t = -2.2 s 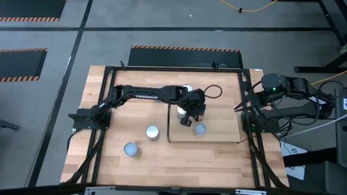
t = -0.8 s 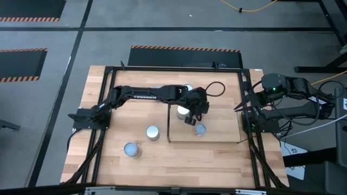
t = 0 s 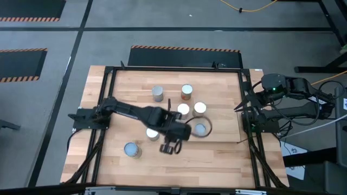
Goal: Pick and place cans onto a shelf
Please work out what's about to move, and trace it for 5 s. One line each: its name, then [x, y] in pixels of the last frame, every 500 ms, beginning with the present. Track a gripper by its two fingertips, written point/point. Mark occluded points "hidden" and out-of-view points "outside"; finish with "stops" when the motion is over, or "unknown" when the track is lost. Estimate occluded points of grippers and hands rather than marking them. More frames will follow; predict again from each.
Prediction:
small can with blue lid: [131, 150] [131, 150] hidden hidden hidden hidden hidden hidden hidden hidden [167, 146]
robot's left gripper: [178, 135]/[178, 137] [161, 132]/[161, 134] [136, 136]/[137, 137] [135, 150]/[137, 151] [134, 149]/[138, 153] [134, 152]/[138, 156] [134, 152]/[138, 155] [134, 150]/[137, 154] [135, 152]/[136, 152] [140, 152]/[140, 152] [169, 150]/[169, 150]

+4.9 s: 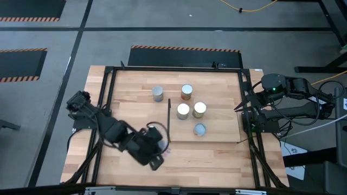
small can with blue lid: [162, 147] [200, 134] [212, 123] [214, 125] [210, 124] [210, 124] [207, 124] [207, 125] [205, 126] stops
robot's left gripper: [163, 151]/[163, 151] [198, 136]/[198, 136] [210, 126]/[210, 126] [211, 127]/[211, 127] [207, 126]/[207, 126] [207, 126]/[207, 126] [205, 128]/[205, 128] [205, 128]/[205, 128] [205, 127]/[205, 128] [202, 128]/[202, 128] [201, 128]/[201, 128]
robot's right gripper: [235, 111]/[234, 110] [235, 111]/[234, 110] [235, 111]/[234, 110] [235, 113]/[234, 111] [234, 115]/[233, 114] [220, 114]/[219, 112] [208, 115]/[208, 113] [206, 120]/[203, 117] [207, 124]/[204, 121] [204, 129]/[201, 125] [203, 129]/[202, 127]

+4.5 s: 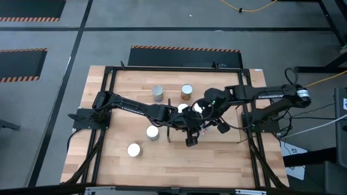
small can with blue lid: [202, 128] [202, 128] [203, 127] [205, 127] [219, 133] [220, 133] [215, 131] stops
robot's right gripper: [204, 129]/[201, 125] [203, 129]/[202, 127] [203, 128]/[203, 127] [211, 130]/[211, 129] [224, 135]/[223, 135] [224, 136]/[224, 136] [218, 135]/[218, 135] [219, 136]/[217, 134] [220, 136]/[217, 133] [220, 130]/[218, 126] [221, 125]/[221, 121]

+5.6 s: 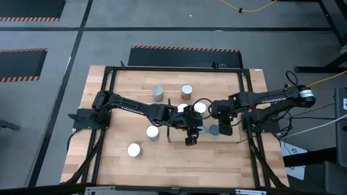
robot's right gripper: [219, 126]/[219, 122] [218, 125]/[218, 122] [217, 125]/[218, 122] [216, 125]/[216, 122] [216, 129]/[217, 125] [216, 127]/[216, 127] [215, 128]/[215, 127] [212, 127]/[212, 127] stops

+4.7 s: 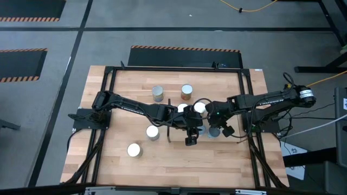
robot's left gripper: [202, 126]/[202, 130] [202, 126]/[202, 130] [202, 126]/[202, 130] [202, 126]/[202, 130] [202, 126]/[202, 130] [202, 126]/[202, 130] [202, 126]/[202, 130] [202, 127]/[202, 130] [198, 131]/[199, 135] [168, 137]/[169, 140] [145, 145]/[146, 149]
robot's right gripper: [211, 127]/[210, 125] [213, 127]/[212, 125] [213, 127]/[212, 125] [213, 126]/[213, 126] [212, 127]/[211, 127] [212, 128]/[211, 126] [213, 128]/[211, 125] [222, 122]/[220, 119] [229, 120]/[227, 117] [226, 123]/[224, 120] [225, 123]/[224, 120]

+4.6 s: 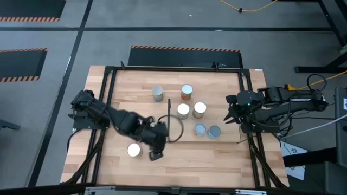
can with green and yellow label: [135, 151] hidden hidden hidden [135, 151] hidden hidden hidden hidden hidden [144, 157]
robot's left gripper: [162, 140]/[163, 143] [143, 146]/[144, 149] [138, 141]/[140, 144] [140, 131]/[142, 135] [134, 134]/[135, 137] [128, 145]/[130, 148] [130, 144]/[132, 147] [130, 143]/[132, 146] [130, 145]/[132, 147] [131, 146]/[132, 148] [140, 151]/[140, 151]

